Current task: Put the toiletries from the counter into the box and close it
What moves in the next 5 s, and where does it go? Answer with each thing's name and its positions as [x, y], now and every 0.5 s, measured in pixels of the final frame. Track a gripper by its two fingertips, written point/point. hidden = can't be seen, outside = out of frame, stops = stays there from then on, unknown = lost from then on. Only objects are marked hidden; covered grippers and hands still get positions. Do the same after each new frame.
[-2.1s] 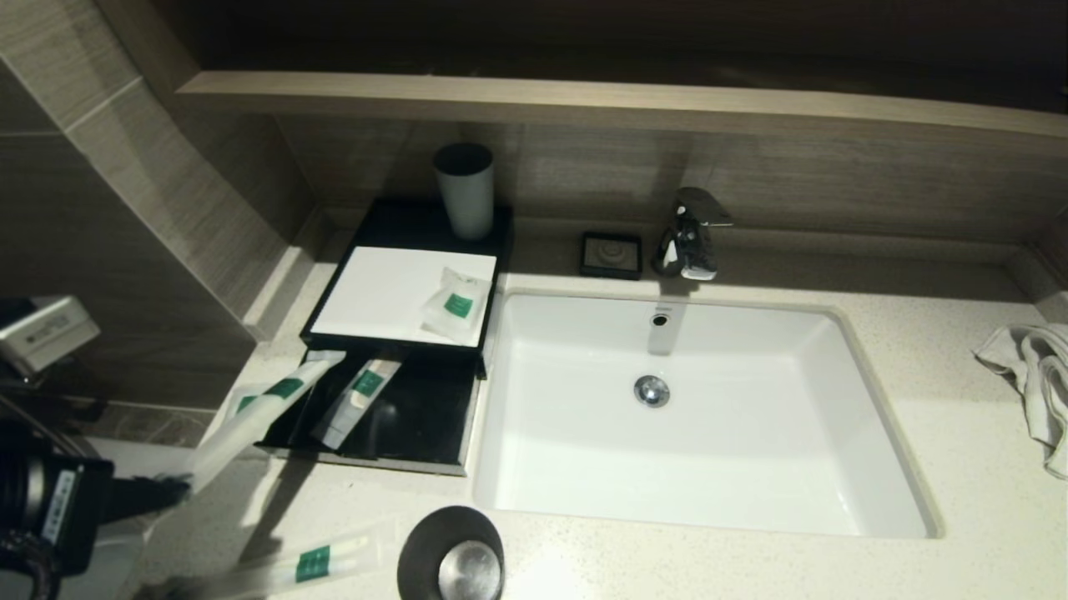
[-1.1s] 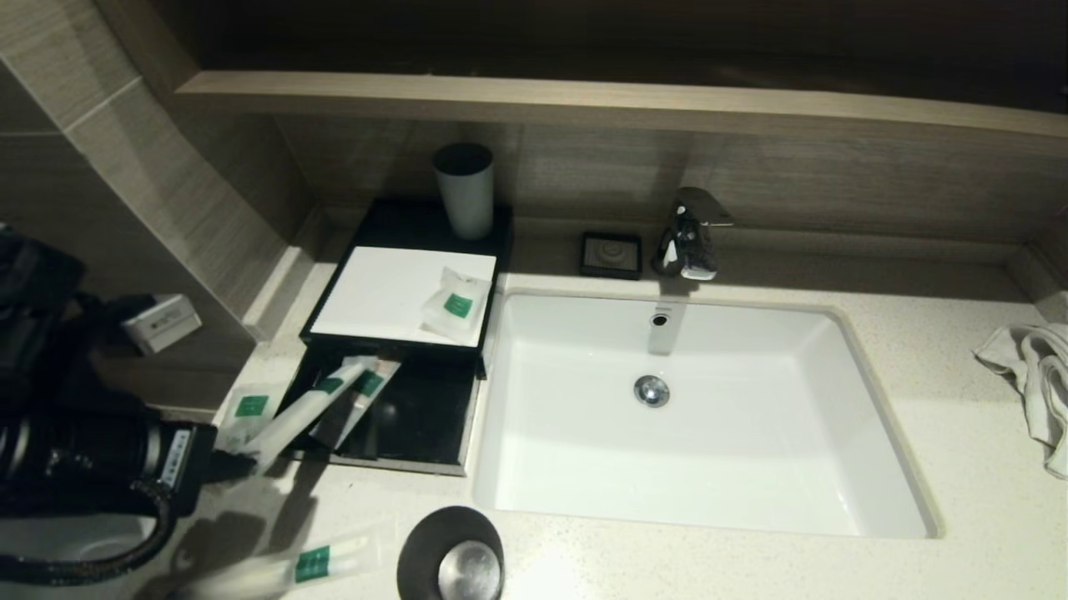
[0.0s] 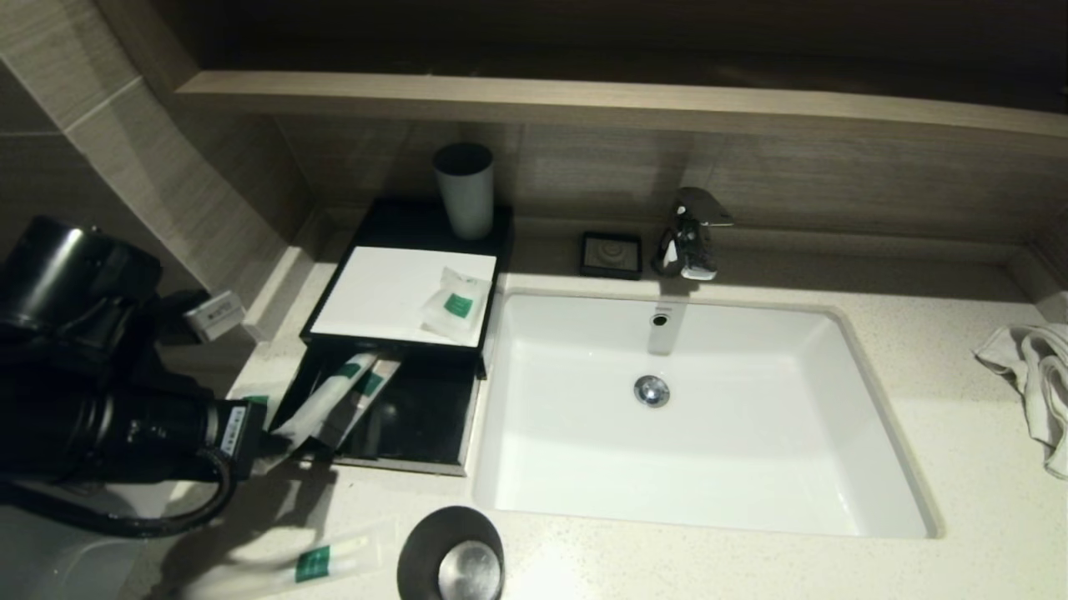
long white wrapped toiletry packet: [320, 405] [327, 402] [331, 399] [335, 396] [342, 392] [346, 387] [351, 384] [354, 384] [352, 387] stops
robot's left gripper: [271, 447]/[274, 447] [280, 443]/[283, 444] [290, 436]/[293, 437] [301, 429]/[304, 429] [311, 427]/[314, 427] [322, 418]/[324, 418] [329, 414]/[332, 414] [333, 415]/[335, 415] [312, 400]/[365, 397] [293, 363]/[369, 357] [261, 348]/[351, 341]

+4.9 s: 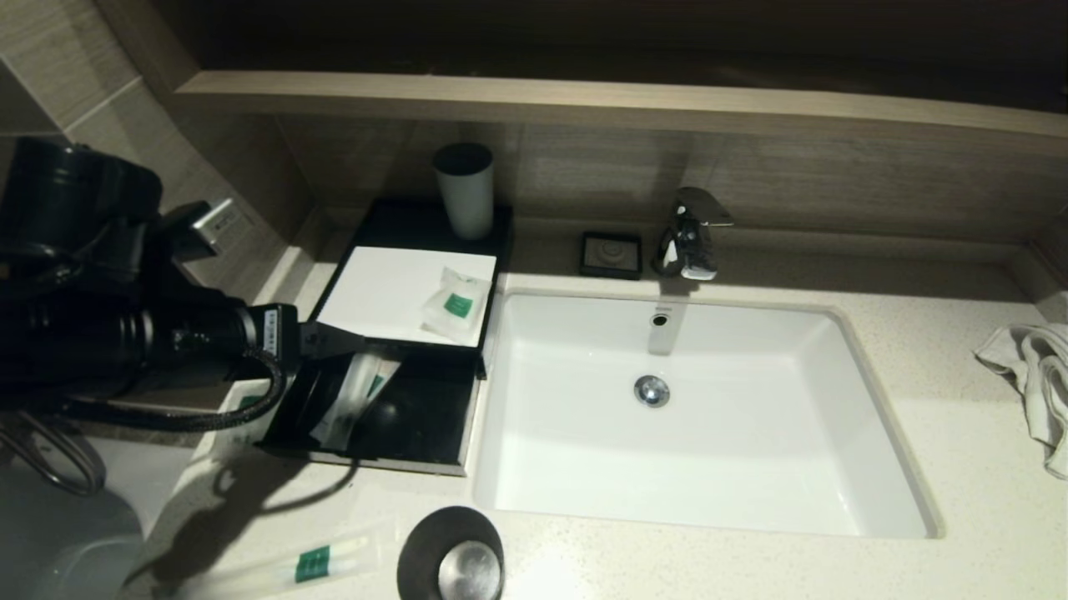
robot's left gripper: [271, 349]/[358, 342] [205, 350]/[307, 342] [146, 382]/[245, 388] [166, 422]/[169, 422] [126, 452]/[129, 453] [102, 474]/[105, 475] [88, 442]/[91, 442] [23, 408]/[27, 408] [13, 415]/[16, 416] [61, 435]/[64, 436] [121, 473]/[123, 474]

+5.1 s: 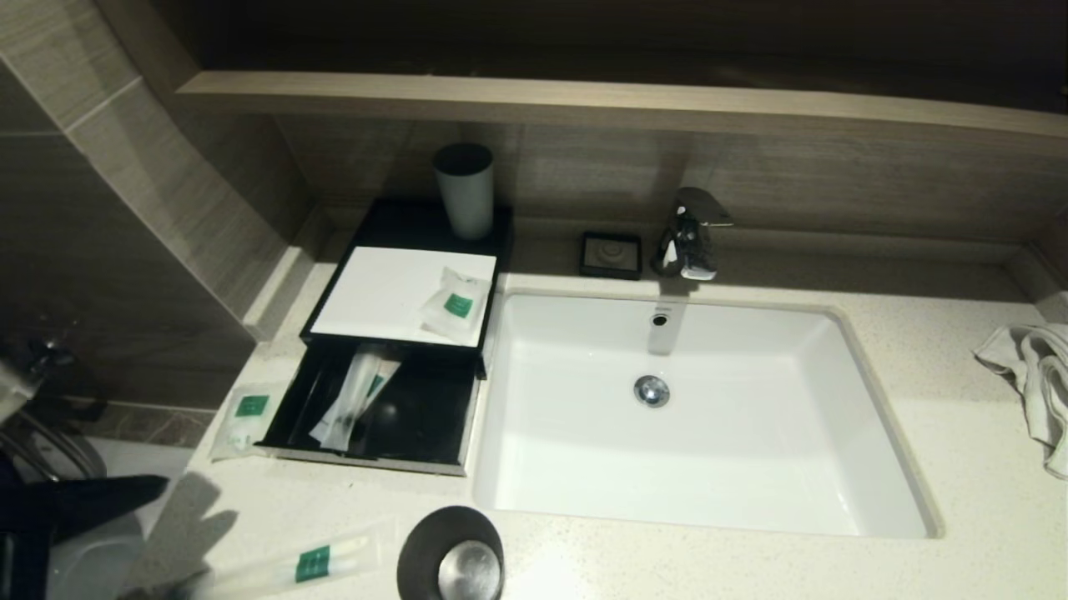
robot's left gripper: [143, 490]/[145, 492] [170, 549]/[172, 551] outside outside outside outside outside outside outside outside [173, 585]/outside

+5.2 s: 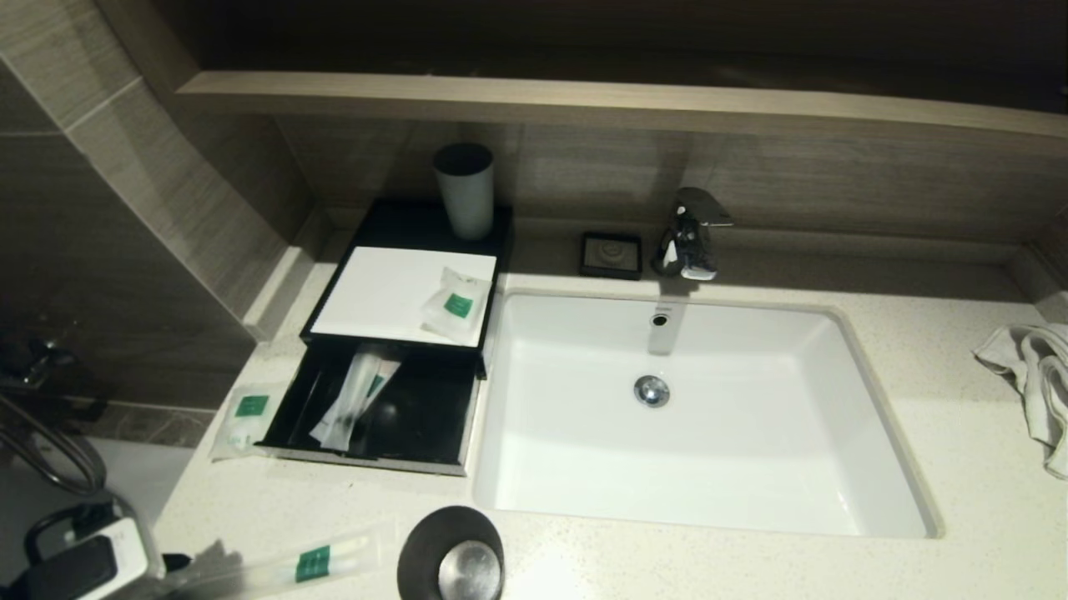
robot's left gripper: [171, 574]/outside [171, 571]/outside [177, 577]/outside [181, 582]/outside [179, 582]/outside [175, 582]/outside [174, 581]/outside outside outside outside outside

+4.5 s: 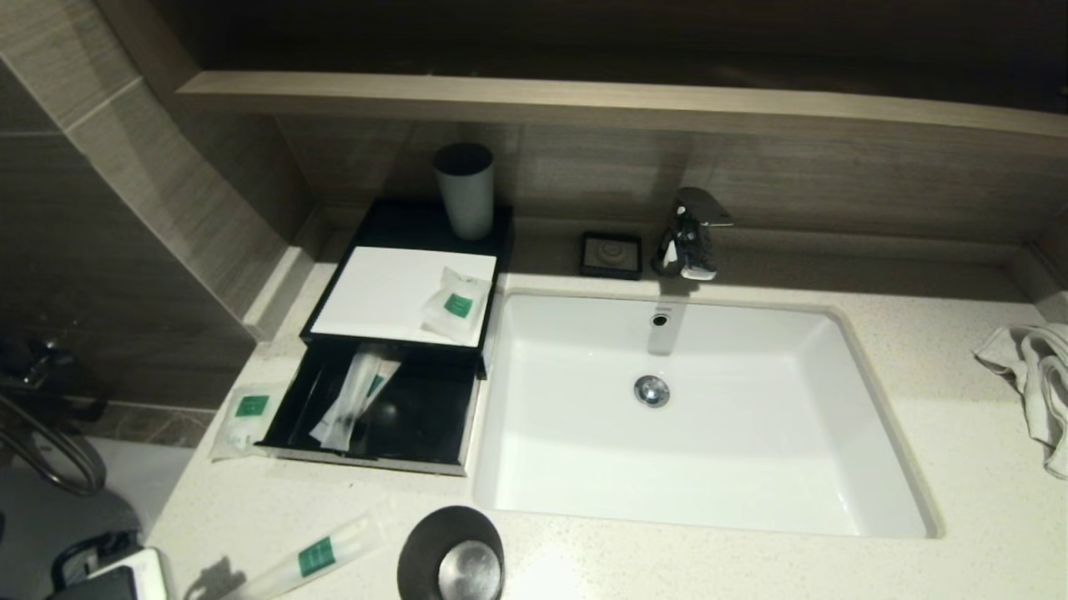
wrapped toothbrush with green label: [285, 572] [284, 556] [282, 540] [280, 524] [274, 507] [269, 491] [272, 502] [269, 533] [259, 530] [249, 525] [242, 489]
robot's left gripper: outside outside [189, 597]/[190, 598] [189, 575]/[190, 577] [177, 538]/[179, 540] [173, 497]/[175, 498] [178, 514]/[180, 515] [173, 566]/[175, 567] outside [129, 574]/[132, 576] [120, 530]/[122, 531]

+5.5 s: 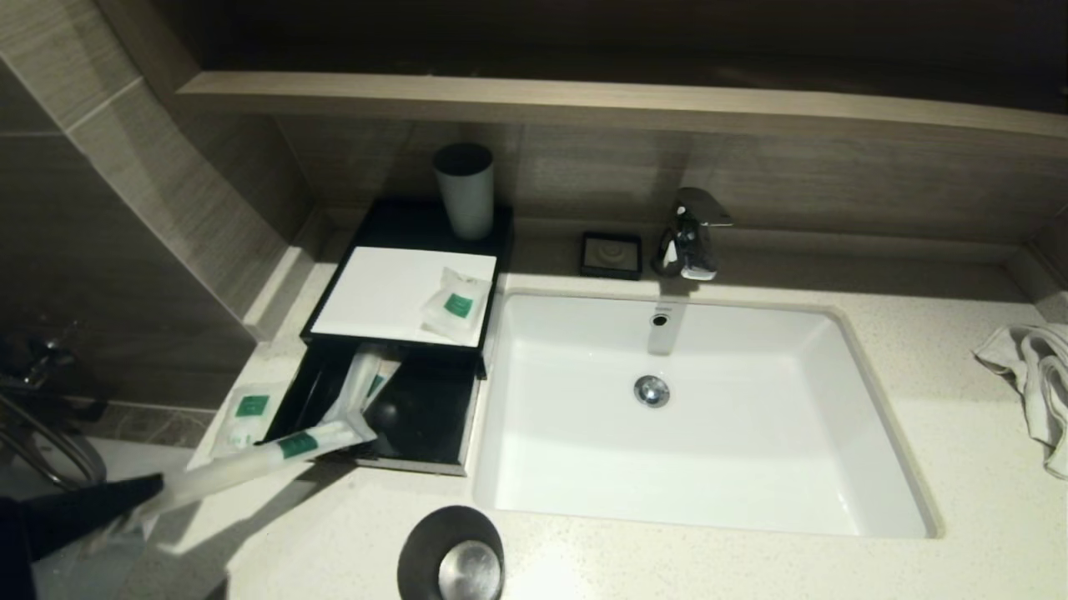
wrapped toothbrush with green label: [249, 463] [275, 427] [294, 410] [307, 396] [309, 383] [315, 388] [322, 392] [331, 395] [345, 398] [358, 398] [365, 397]
robot's left gripper: [140, 487]/[142, 487] [184, 435]/[186, 435] [223, 410]/[225, 410] [253, 392]/[255, 391] [257, 373]/[259, 372] [264, 371]/[266, 370] [288, 383]/[291, 382] [301, 390]/[304, 389] [312, 399]/[315, 398] [323, 401]/[326, 400] [341, 407]/[343, 406]

